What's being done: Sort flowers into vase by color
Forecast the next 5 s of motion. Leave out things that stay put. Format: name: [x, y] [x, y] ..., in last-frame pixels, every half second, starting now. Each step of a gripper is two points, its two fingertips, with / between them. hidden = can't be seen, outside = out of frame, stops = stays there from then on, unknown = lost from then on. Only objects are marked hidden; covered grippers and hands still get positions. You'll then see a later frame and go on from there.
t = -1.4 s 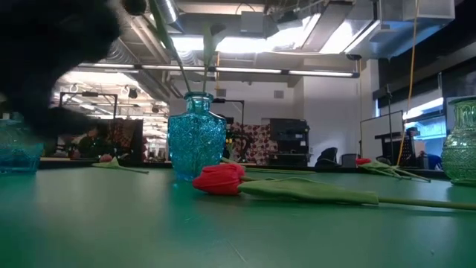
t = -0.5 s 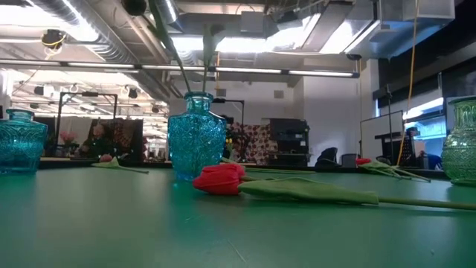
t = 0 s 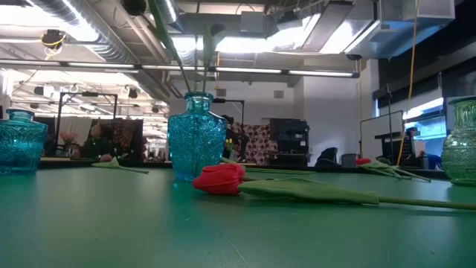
dark purple tulip: [196, 33] [202, 38] [207, 43] [214, 48] [223, 55] [227, 59] stops
dark purple tulip: [398, 170] [398, 170] [398, 170] [398, 170] [398, 170] [398, 170] [398, 170] [398, 170] [396, 170] [385, 171] [363, 170]
red tulip: [378, 167] [378, 167] [378, 167] [378, 167] [378, 167] [378, 167] [378, 167] [378, 167] [377, 167] [366, 168] [341, 168]
pale pink tulip: [387, 168] [387, 168] [387, 168] [387, 168] [387, 168] [387, 168] [387, 168] [387, 168] [386, 169] [375, 169] [350, 168]
robot's left gripper: outside outside outside outside outside outside outside [178, 16]/[189, 14] [172, 22]/[183, 21] [177, 21]/[187, 20] [178, 18]/[189, 15]
robot's right gripper: outside outside outside outside outside outside [329, 68]/[348, 73] [353, 129]/[369, 125] [379, 155]/[386, 152] [360, 166]/[364, 166] [359, 151]/[365, 150]

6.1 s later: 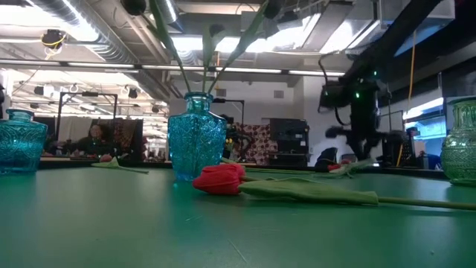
dark purple tulip: [358, 164] [337, 78] [341, 30] hidden hidden [199, 30] [200, 35] [201, 42] [202, 45] [203, 49] [200, 53]
robot's right gripper: [358, 160]/[360, 161] [325, 60]/[326, 60] outside outside outside outside outside outside outside outside outside

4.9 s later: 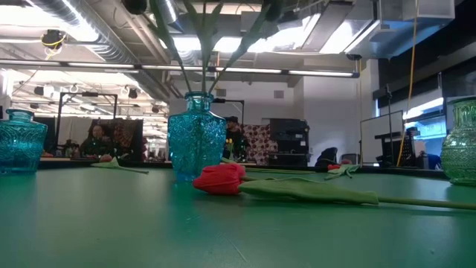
dark purple tulip: [204, 52] [184, 57] [173, 63] stops
red tulip: [338, 170] [338, 170] [338, 170] [338, 170] [338, 170] [338, 170] [336, 171] [313, 146] [327, 19] [397, 30] [425, 28]
robot's right gripper: outside outside outside [294, 21]/[312, 27] [319, 117]/[338, 116] [316, 165]/[334, 166] [327, 169]/[334, 169] [302, 134]/[303, 134] [312, 11]/[312, 11] outside outside

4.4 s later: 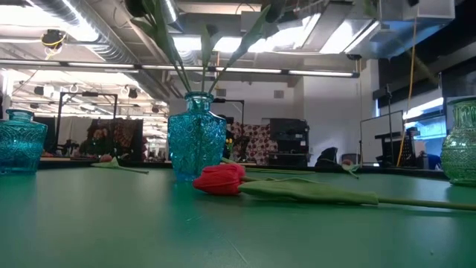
red tulip: [390, 31] [425, 26] [422, 36] [427, 47] [431, 59] [435, 71] stops
robot's right gripper: outside outside outside [411, 21]/[408, 27] [437, 3]/[428, 17] outside outside outside outside outside outside

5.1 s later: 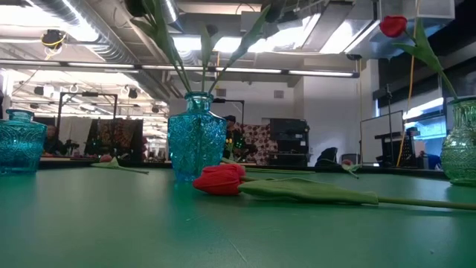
red tulip: [331, 193] [328, 193] [446, 33] hidden [449, 39] [452, 48] [455, 59] [456, 63] stops
robot's right gripper: outside outside [458, 28]/[458, 31] outside outside outside outside/[423, 6] outside outside outside outside

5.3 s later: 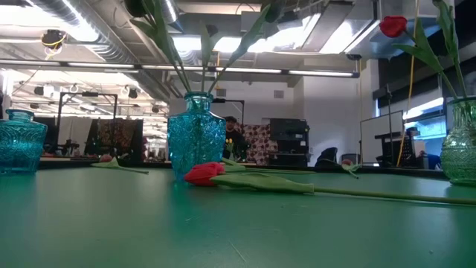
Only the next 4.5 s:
red tulip: [309, 187] [309, 187] [309, 187] [309, 187] [309, 187] [309, 187] [309, 187] [320, 185] [372, 176] [435, 190]
robot's right gripper: outside outside [297, 2]/[316, 15] outside [336, 19]/[337, 58] [339, 150]/[337, 155] [307, 147]/[308, 153] [297, 186]/[299, 186] [412, 166]/[411, 166] outside

